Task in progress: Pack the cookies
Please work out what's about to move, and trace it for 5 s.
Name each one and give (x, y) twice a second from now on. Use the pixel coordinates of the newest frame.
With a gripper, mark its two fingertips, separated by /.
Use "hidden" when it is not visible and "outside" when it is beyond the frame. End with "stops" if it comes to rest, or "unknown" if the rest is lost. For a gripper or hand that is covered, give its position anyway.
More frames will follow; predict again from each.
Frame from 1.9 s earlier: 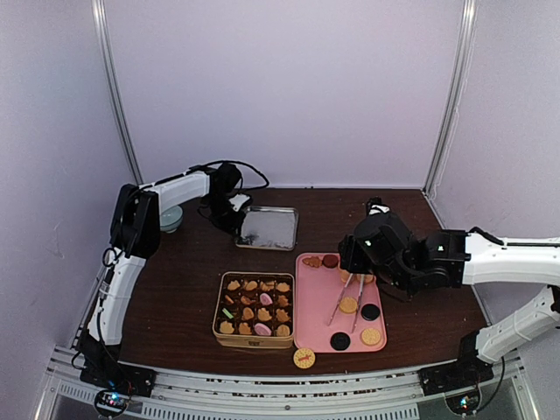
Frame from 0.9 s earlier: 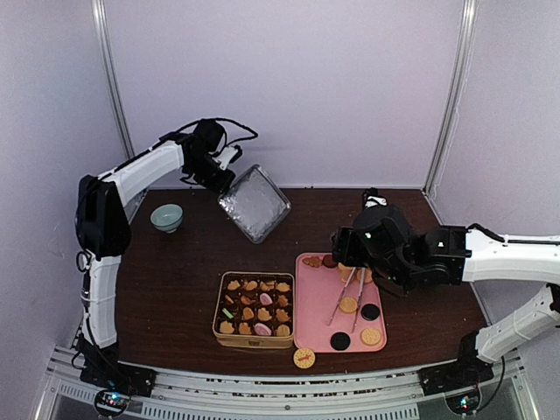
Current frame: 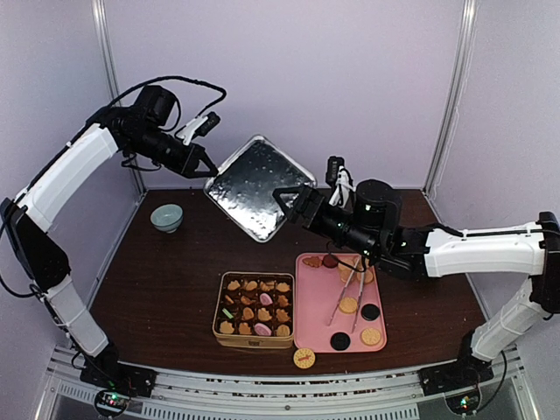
bear-printed tin lid: (260, 188) (255, 186) (257, 192) (262, 200) (269, 218) (254, 278) (253, 300) (255, 308) (254, 307) stops
robot's left gripper: (216, 173)/(216, 173) (209, 170)/(209, 171) (211, 181)/(212, 181) (206, 184)/(219, 190) (156, 200)/(176, 203) (157, 217)/(176, 222) (159, 225)/(178, 230) (162, 230)/(180, 236) (167, 242)/(184, 248) (169, 243)/(185, 250) (177, 246)/(192, 255)
robot's right gripper: (276, 192)/(297, 204) (278, 200)/(298, 213) (267, 198)/(273, 203) (274, 206)/(276, 207) (279, 212)/(283, 211) (267, 287)/(268, 284) (255, 313)/(255, 308) (252, 345)/(254, 318) (246, 344)/(252, 313) (243, 344)/(255, 311) (237, 320)/(266, 288)

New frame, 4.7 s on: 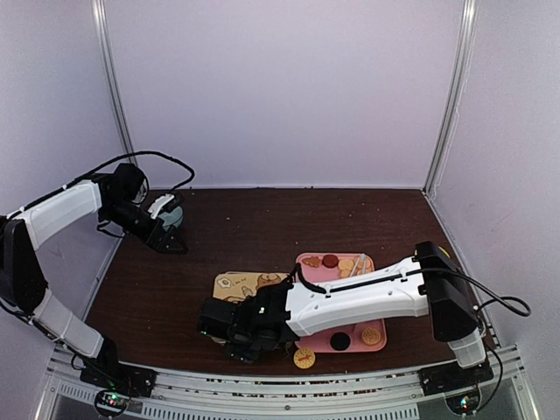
robot's left gripper: (171, 243)/(187, 251) (189, 252)/(202, 265) (205, 277)/(214, 293) (217, 279)/(225, 293) (223, 278)/(231, 291) (203, 258)/(210, 274) (202, 286)/(206, 305) (209, 287)/(215, 304) (210, 280)/(217, 297) (196, 272)/(206, 289) (184, 264)/(195, 282)
robot's right gripper: (238, 343)/(254, 310) (264, 271)/(301, 256) (283, 297)/(315, 287) (274, 299)/(302, 294) (272, 301)/(299, 297) (275, 303)/(301, 301) (271, 303)/(296, 303) (269, 303)/(294, 305) (270, 300)/(295, 300) (259, 315)/(289, 292) (241, 357)/(251, 322)

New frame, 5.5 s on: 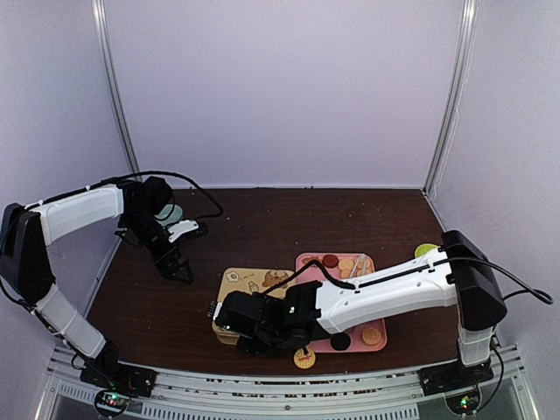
robot's left gripper: (181, 262)/(191, 282) (183, 268)/(192, 287) (204, 280)/(210, 300) (216, 279)/(221, 300) (222, 277)/(227, 299) (226, 274)/(233, 296) (204, 233)/(214, 259) (120, 205)/(146, 226) (133, 240)/(159, 254) (125, 224)/(155, 232) (114, 224)/(144, 226)
robot's right gripper: (247, 338)/(257, 305) (244, 330)/(259, 300) (260, 282)/(286, 268) (272, 286)/(290, 281) (282, 284)/(295, 282) (283, 296)/(300, 288) (290, 314)/(308, 307) (334, 234)/(370, 233) (437, 229)/(471, 242) (444, 227)/(476, 238) (433, 221)/(464, 228)

